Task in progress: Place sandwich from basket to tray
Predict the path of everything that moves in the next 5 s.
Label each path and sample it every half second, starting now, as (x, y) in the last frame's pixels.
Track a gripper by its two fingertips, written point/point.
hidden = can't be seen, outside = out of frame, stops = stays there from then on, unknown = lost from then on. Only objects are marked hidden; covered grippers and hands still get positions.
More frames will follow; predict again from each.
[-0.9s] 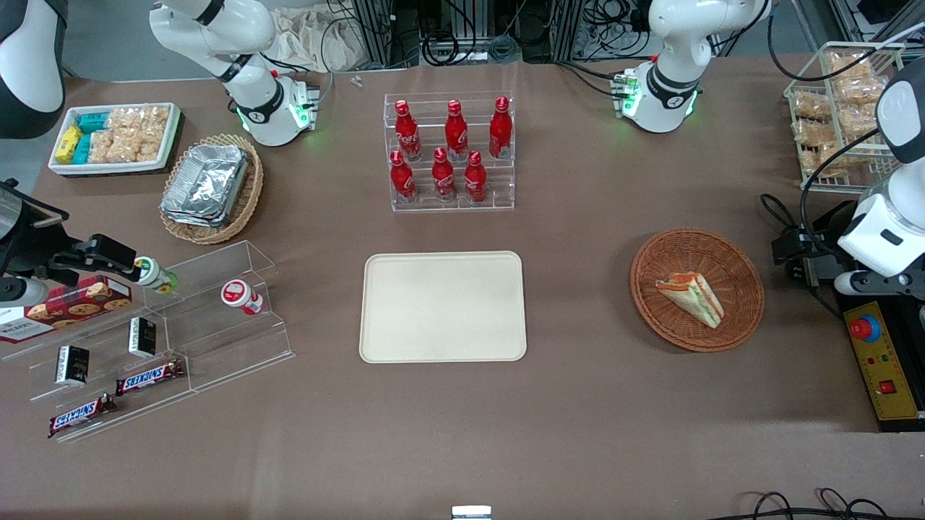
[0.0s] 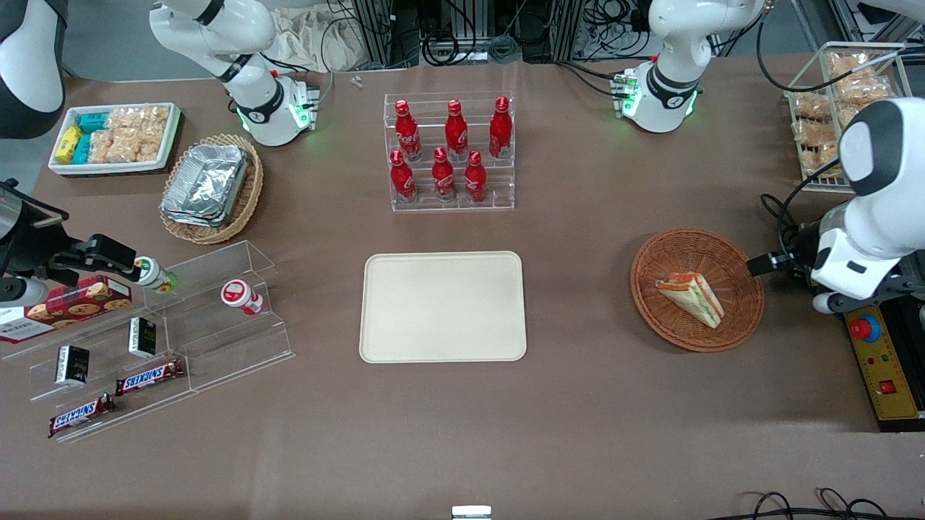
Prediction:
wrapped triangular sandwich: (692, 298) (692, 298) (692, 298) (692, 298) (692, 298) (692, 298) (697, 293) (706, 286) (693, 278) (630, 278) (573, 289)
gripper: (752, 273)/(798, 258) (717, 280)/(750, 254) (694, 295)/(718, 266) (697, 294)/(720, 264) (701, 301)/(722, 269) (689, 304)/(707, 273) (690, 300)/(697, 285) (717, 280)/(720, 274) (694, 272)/(698, 266) (626, 264)/(632, 260) (551, 264)/(558, 262)

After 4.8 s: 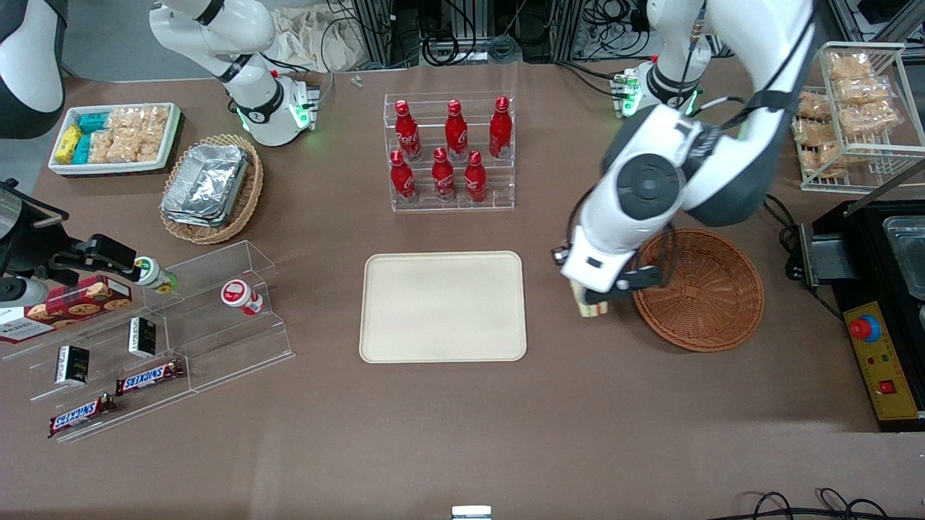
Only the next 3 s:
wrapped triangular sandwich: (587, 286) (542, 294) (506, 301) stops
gripper: (578, 262)/(585, 259) (510, 270)/(516, 269) (502, 286)/(509, 285) (497, 290)/(514, 288) (521, 290)/(564, 280) (669, 277)/(723, 276) (784, 257)/(846, 250)

